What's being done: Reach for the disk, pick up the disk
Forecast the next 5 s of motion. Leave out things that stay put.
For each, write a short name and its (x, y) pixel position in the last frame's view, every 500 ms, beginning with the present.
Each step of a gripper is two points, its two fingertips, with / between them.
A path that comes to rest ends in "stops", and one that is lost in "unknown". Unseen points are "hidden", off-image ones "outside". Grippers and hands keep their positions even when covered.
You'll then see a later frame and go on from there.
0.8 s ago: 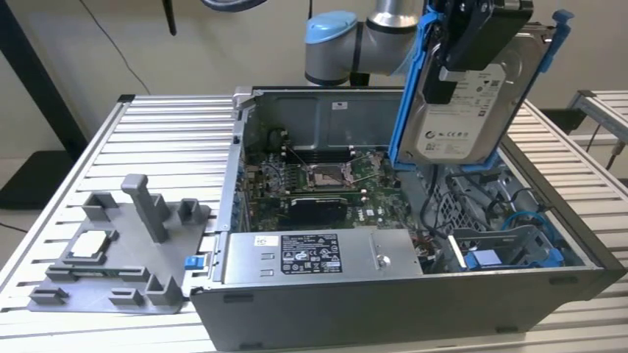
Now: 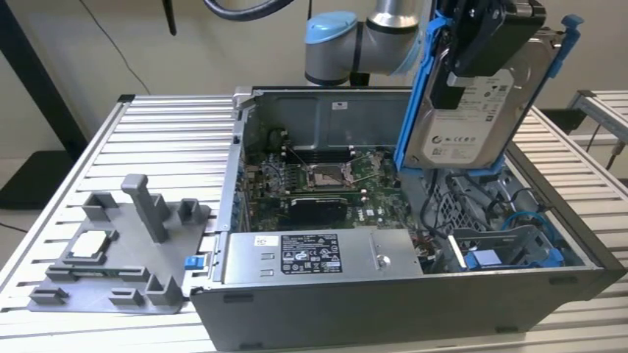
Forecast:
hard disk in blue caddy: (478, 97) (486, 102) (498, 108) (510, 114) (521, 120) (533, 126) (544, 132) (555, 138) (563, 145) (567, 153) (565, 161)
gripper: (463, 118)/(463, 118) (470, 122)/(470, 122) (481, 127)/(481, 127) (492, 132)/(492, 132) (502, 136)/(502, 136) (513, 141)/(513, 141) (522, 146)/(522, 146) (531, 150)/(531, 150) (538, 155)/(538, 155) (542, 162)/(542, 162) (542, 170)/(542, 170)

